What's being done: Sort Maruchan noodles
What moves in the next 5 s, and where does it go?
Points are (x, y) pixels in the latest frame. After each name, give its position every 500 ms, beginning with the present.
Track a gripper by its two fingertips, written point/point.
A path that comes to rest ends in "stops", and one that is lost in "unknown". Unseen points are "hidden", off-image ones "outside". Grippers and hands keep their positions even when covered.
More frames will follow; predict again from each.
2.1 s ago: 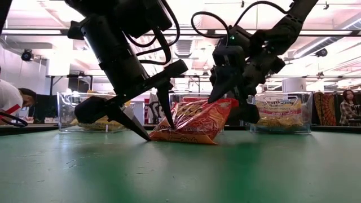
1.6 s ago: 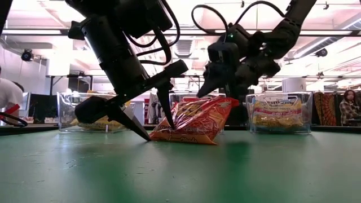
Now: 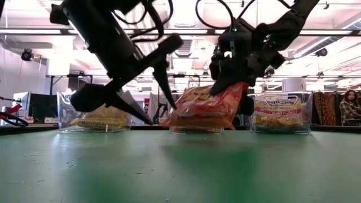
red noodle packet: (206, 107) (204, 68) (205, 86) (206, 105) (205, 110) stops
yellow creamy chicken ramen packet: hidden hidden hidden hidden hidden hidden hidden hidden hidden (11, 130) (47, 126)
robot's left gripper: (153, 124)/(173, 111) (157, 114)/(177, 99) (159, 110)/(177, 96) (158, 110)/(177, 95) (159, 106)/(178, 91) (154, 56)/(178, 30) outside outside outside outside outside/(7, 101)
robot's right gripper: (210, 107)/(212, 115) (209, 66)/(210, 72) (208, 86)/(210, 88) (214, 95)/(216, 98) (213, 72)/(217, 76) (220, 60)/(223, 70) (232, 68)/(234, 78) stops

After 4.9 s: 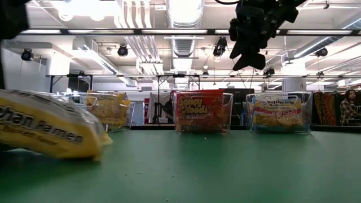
yellow creamy chicken ramen packet: (42, 125) (76, 132) (76, 132) (76, 132) (76, 132) (169, 131) (182, 129) (182, 129) (174, 129) (176, 129) (186, 130)
robot's left gripper: outside (57, 107)/(83, 91) (106, 71)/(135, 39) (72, 76)/(108, 41) (46, 116)/(87, 86) (143, 126)/(173, 100) (171, 104)/(194, 80) (143, 113)/(167, 96) (103, 126)/(125, 120) (104, 135)/(126, 132) (136, 130)/(157, 121)
robot's right gripper: (231, 68)/(234, 78) (232, 69)/(232, 77) (229, 67)/(230, 75) (225, 63)/(227, 74) (237, 64)/(241, 77) (233, 58)/(237, 72) (236, 53)/(240, 69) (240, 44)/(242, 63) (233, 47)/(237, 64) (233, 68)/(240, 86) (221, 100)/(230, 116)

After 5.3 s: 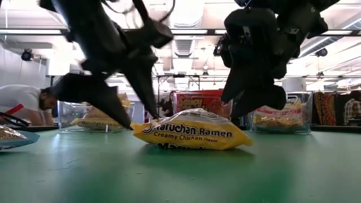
yellow creamy chicken ramen packet: (192, 130) (192, 130) (187, 130) (187, 128) (187, 129) (188, 128) (189, 127) (213, 128) (230, 129) (226, 128) (217, 124)
robot's left gripper: (131, 127)/(153, 116) (99, 142)/(128, 128) (122, 138)/(150, 121) (140, 129)/(167, 110) (135, 137)/(162, 119) (161, 143)/(181, 122) (162, 136)/(180, 117) (175, 126)/(188, 110) (188, 116)/(194, 108) (188, 116)/(194, 109) (194, 98)/(201, 89)
robot's right gripper: (223, 117)/(232, 130) (210, 113)/(217, 125) (205, 133)/(212, 142) (203, 142)/(211, 149) (204, 144)/(211, 149) (205, 146)/(212, 150) (206, 146)/(213, 150) (221, 132)/(225, 138) (241, 80)/(241, 92) (250, 136)/(250, 141) (246, 161)/(246, 162)

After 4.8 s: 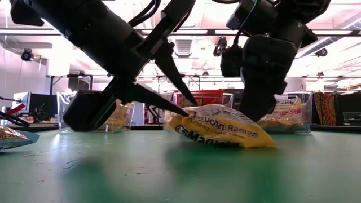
yellow creamy chicken ramen packet: (219, 127) (216, 124) (216, 125) (218, 123) (218, 119) (219, 113) (227, 102) (232, 84) (227, 76) (226, 67) (227, 64)
robot's left gripper: (189, 112)/(195, 105) (183, 100)/(198, 82) (177, 97)/(201, 68) (169, 116)/(192, 95) (200, 122)/(221, 99) (208, 120)/(220, 105) (214, 111)/(224, 99) (227, 89)/(230, 78) (220, 81)/(220, 72) (219, 72)/(217, 63) (221, 69)/(219, 61)
robot's right gripper: (245, 151)/(245, 155) (250, 169)/(249, 169) (259, 182)/(257, 179) (258, 182)/(257, 180) (247, 177)/(245, 175) (243, 150)/(242, 150) (247, 88)/(246, 95) (257, 63)/(251, 69) (250, 73)/(245, 69) (251, 79)/(242, 72) (244, 80)/(238, 68)

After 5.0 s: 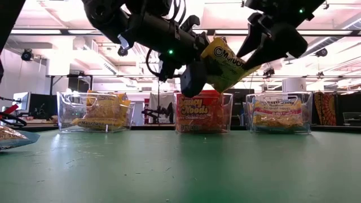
yellow creamy chicken ramen packet: (227, 64) (230, 62) (232, 62) (233, 62) (237, 63) (244, 65) (262, 74) (289, 81) (297, 74) (283, 61) (260, 45)
robot's left gripper: (221, 69)/(219, 61) (226, 66)/(224, 57) (226, 66)/(224, 57) (229, 66)/(227, 57) (233, 60)/(232, 44) (238, 61)/(239, 41) (250, 51)/(253, 26) (257, 30)/outside (257, 29)/(266, 3) (250, 32)/(258, 13) (246, 35)/(255, 17)
robot's right gripper: (244, 80)/(238, 68) (238, 83)/(233, 71) (237, 82)/(233, 73) (237, 80)/(234, 75) (237, 79)/(234, 75) (246, 81)/(243, 77) (263, 91)/(259, 87) (295, 101)/(285, 101) (322, 94)/(313, 99) (279, 62)/(273, 72) (262, 54)/(256, 63)

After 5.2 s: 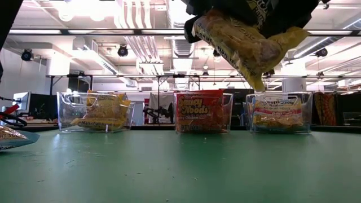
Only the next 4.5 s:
yellow creamy chicken ramen packet: (251, 39) (221, 47) (190, 54) (149, 58) (115, 67) (112, 96) (111, 101) (107, 107) (104, 111) (104, 111)
robot's left gripper: (245, 36)/(253, 22) (244, 35)/(247, 30) (200, 56)/(203, 53) (140, 41)/(143, 41) (118, 65)/(120, 64) (116, 92)/(118, 91) (114, 93)/(117, 91) (104, 74)/(110, 74) (125, 67)/(130, 62) (122, 59)/(129, 50)
robot's right gripper: (260, 54)/(254, 63) (258, 39)/(249, 56) (256, 22)/(245, 36) (253, 51)/(246, 55) (244, 71)/(239, 72) (223, 66)/(227, 70) (218, 73)/(224, 76) (219, 75)/(227, 79) (223, 83)/(231, 86) (224, 85)/(232, 87)

